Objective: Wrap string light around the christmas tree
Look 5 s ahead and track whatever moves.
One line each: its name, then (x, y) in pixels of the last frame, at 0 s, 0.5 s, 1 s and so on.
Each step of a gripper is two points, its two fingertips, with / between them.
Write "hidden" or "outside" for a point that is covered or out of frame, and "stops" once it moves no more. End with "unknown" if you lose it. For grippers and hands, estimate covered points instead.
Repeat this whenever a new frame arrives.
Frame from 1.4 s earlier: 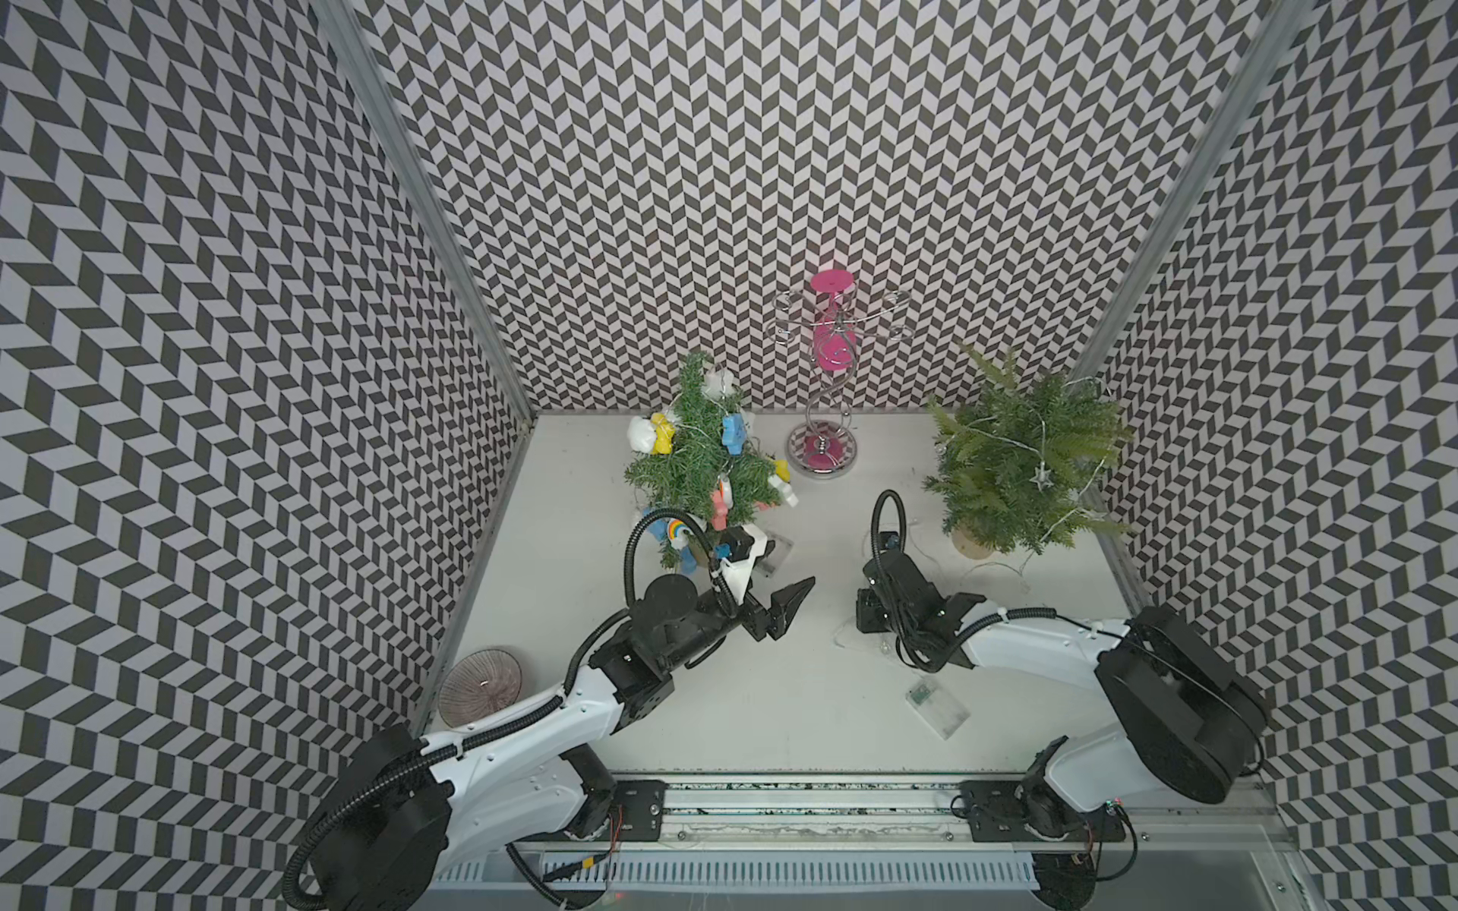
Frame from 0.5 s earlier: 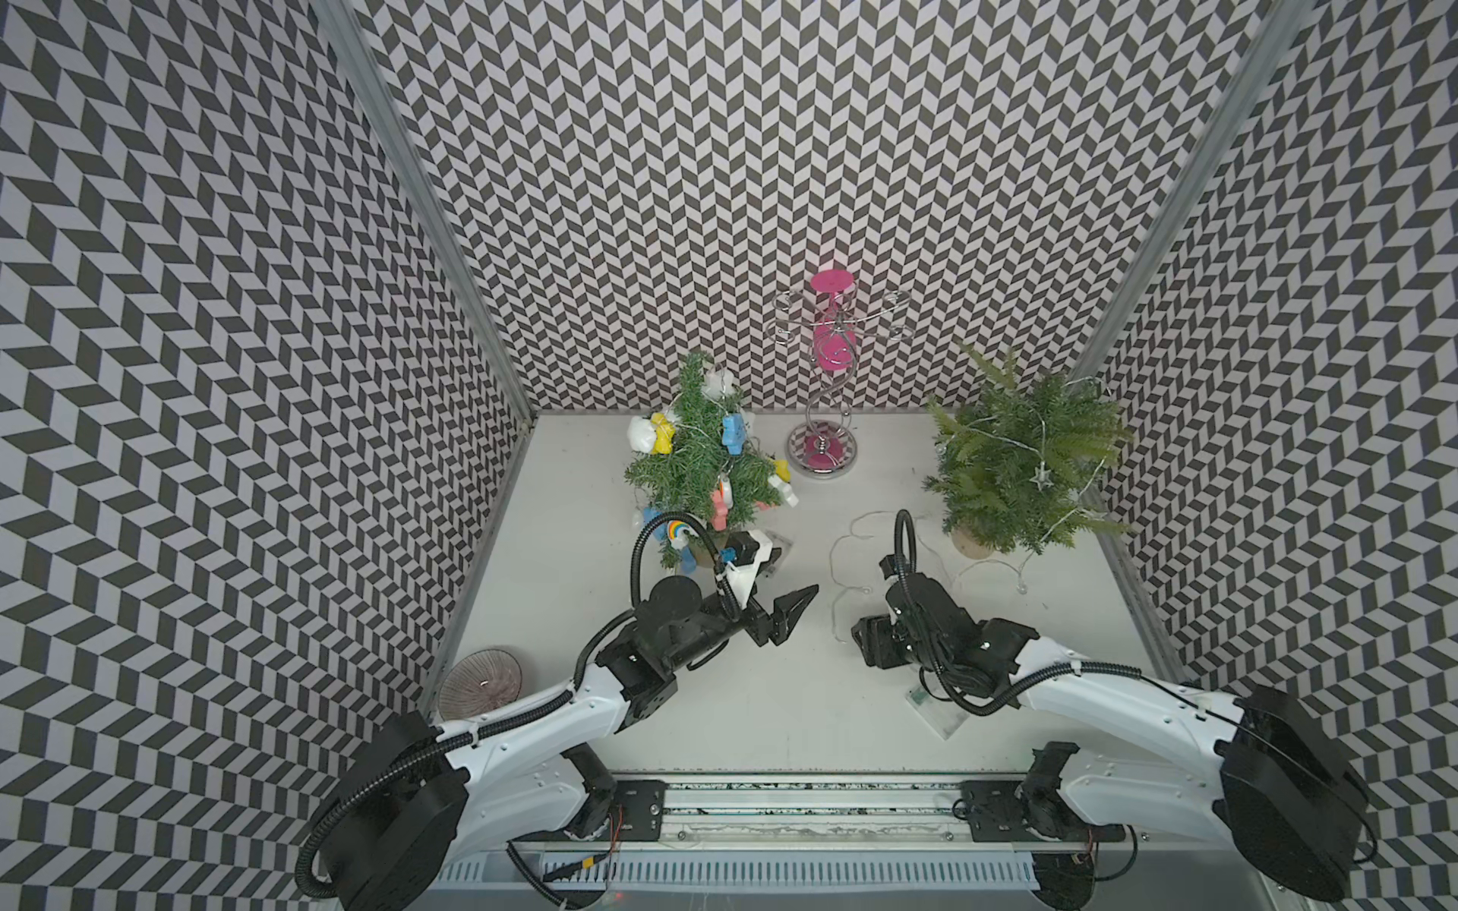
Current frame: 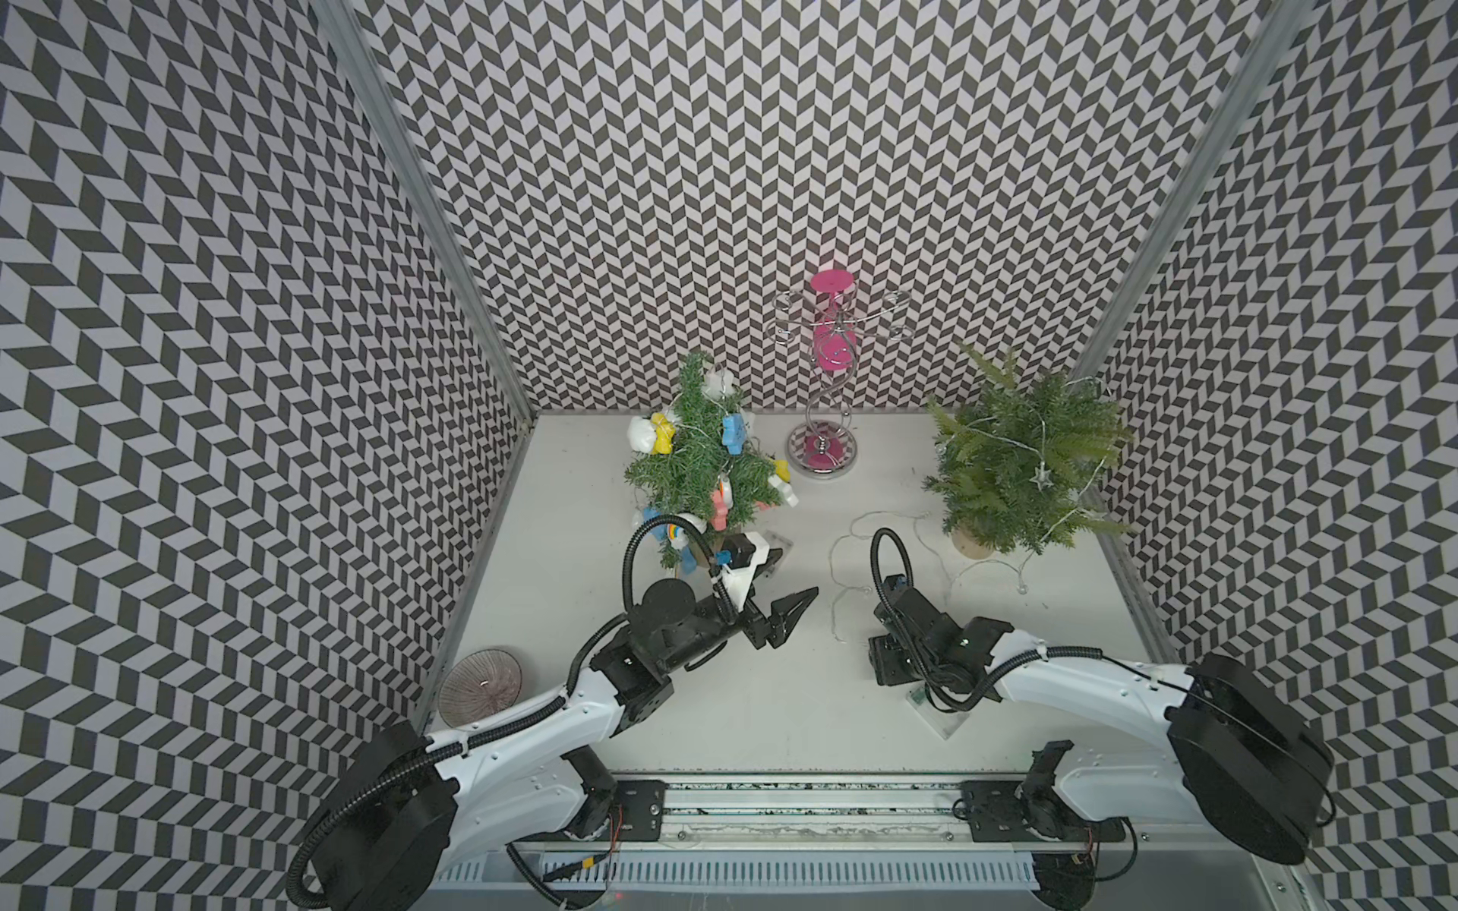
string light with battery box: (973, 537) (982, 520) (991, 502) (995, 487) (981, 487) (978, 478) (984, 462) (984, 456) (988, 458) (1008, 461) (1007, 455)
robot's left gripper: (784, 554)/(818, 591) (784, 555)/(817, 593) (780, 556)/(813, 592) (789, 560)/(819, 592) (822, 545)/(853, 575) (849, 544)/(880, 576) (871, 534)/(905, 562) (905, 509)/(941, 535) (914, 515)/(919, 518) (927, 450)/(928, 451) (893, 497)/(920, 511)
robot's right gripper: (872, 657)/(908, 651) (884, 648)/(885, 647) (865, 537)/(867, 537) (868, 408)/(870, 408) (888, 315)/(890, 314) (943, 236)/(945, 236) (934, 235)/(936, 234) (960, 213)/(963, 212) (973, 229)/(975, 229) (1028, 243)/(1030, 243) (1001, 207)/(1003, 207)

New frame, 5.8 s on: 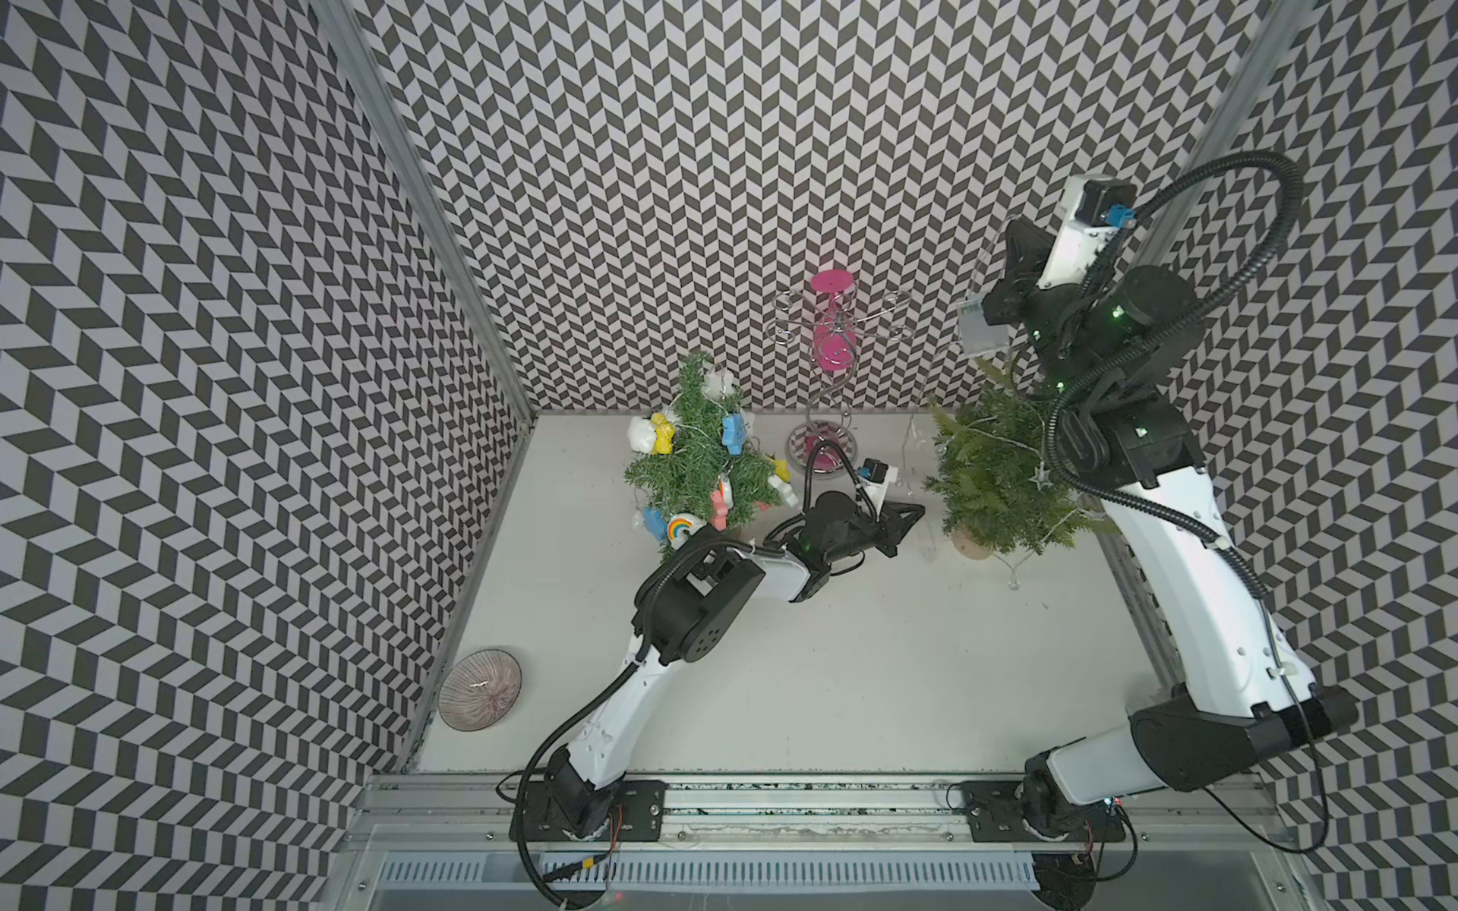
string light with battery box: (1005, 453) (1017, 455) (1025, 455) (1027, 458) (1027, 460) (1023, 460) (1021, 460) (1023, 460) (1036, 460) stops
robot's left gripper: (923, 507)/(924, 508) (925, 440)/(926, 440) (946, 414)/(948, 415) (967, 437)/(968, 437) (976, 440)/(977, 441) (976, 444)/(978, 445) (975, 447)/(976, 448) (973, 448)/(974, 449) (981, 453)/(982, 454) (994, 464)/(995, 465) (975, 467)/(976, 468)
robot's right gripper: (1015, 225)/(1017, 224) (1078, 247)/(1080, 247) (1143, 241)/(1146, 242) (1132, 283)/(1134, 284) (1153, 303)/(1156, 303) (1157, 307)/(1159, 307) (1179, 293)/(1182, 293) (1184, 340)/(1186, 340) (1207, 369)/(1209, 370) (1165, 446)/(1167, 447) (1111, 502)/(1113, 503)

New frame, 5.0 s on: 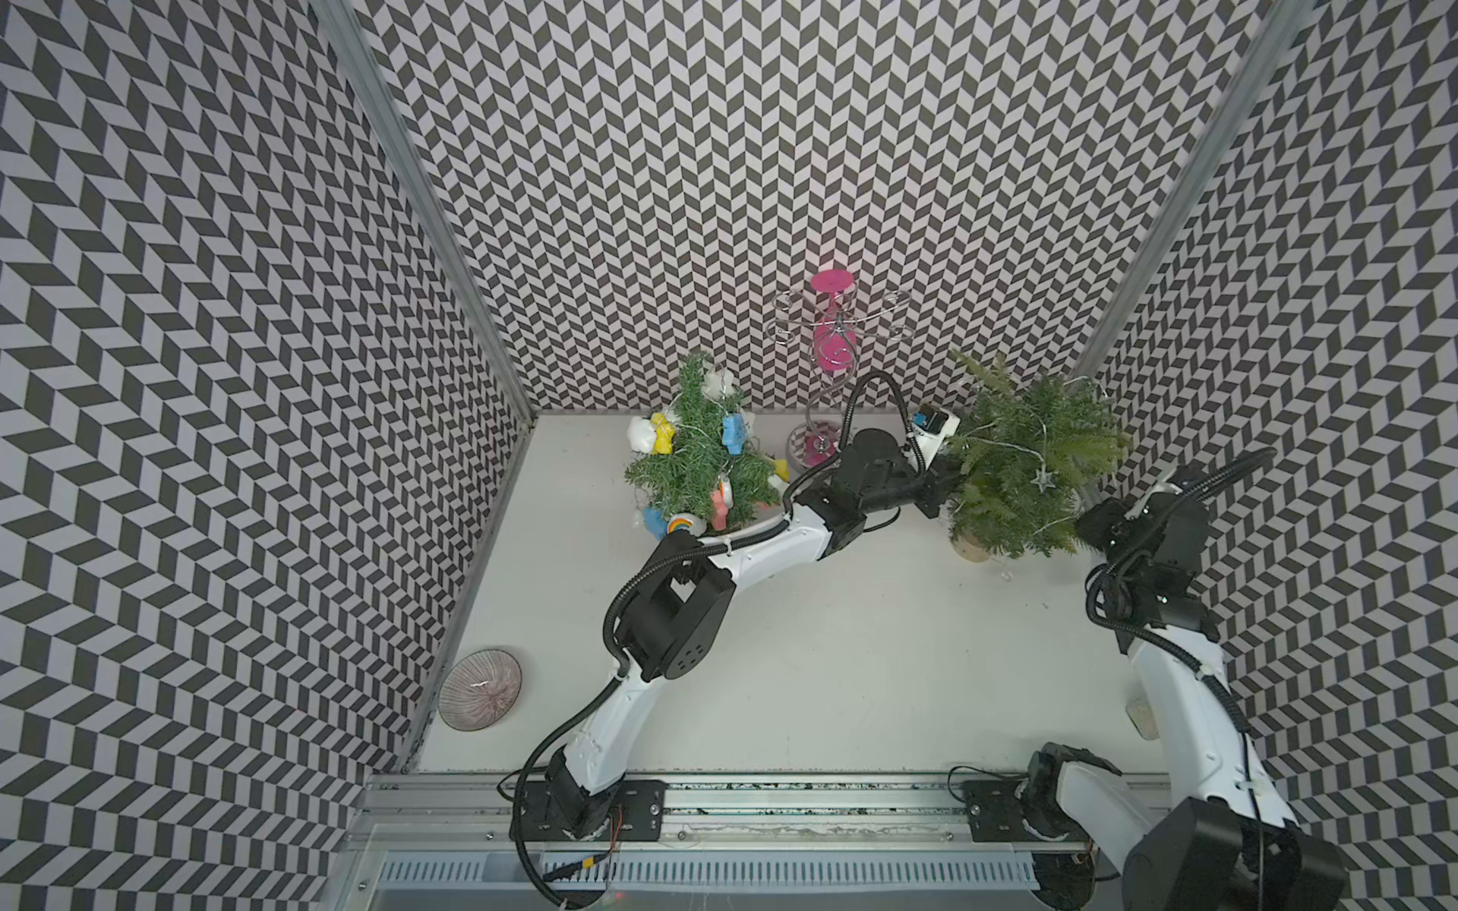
robot's left gripper: (975, 467)/(976, 468) (969, 465)/(975, 470) (956, 463)/(976, 482) (927, 430)/(969, 462) (918, 435)/(959, 465) (918, 438)/(959, 469) (894, 450)/(937, 482) (770, 478)/(829, 518) (613, 538)/(679, 539) (579, 558)/(641, 553) (580, 532)/(640, 528)
robot's right gripper: (1111, 502)/(1113, 503) (1096, 506)/(1107, 515) (1089, 501)/(1116, 523) (1116, 486)/(1158, 519) (1093, 512)/(1139, 545) (1106, 514)/(1159, 555) (1122, 497)/(1184, 541) (1073, 490)/(1130, 507) (911, 531)/(967, 521) (982, 553)/(1044, 561) (975, 528)/(1036, 536)

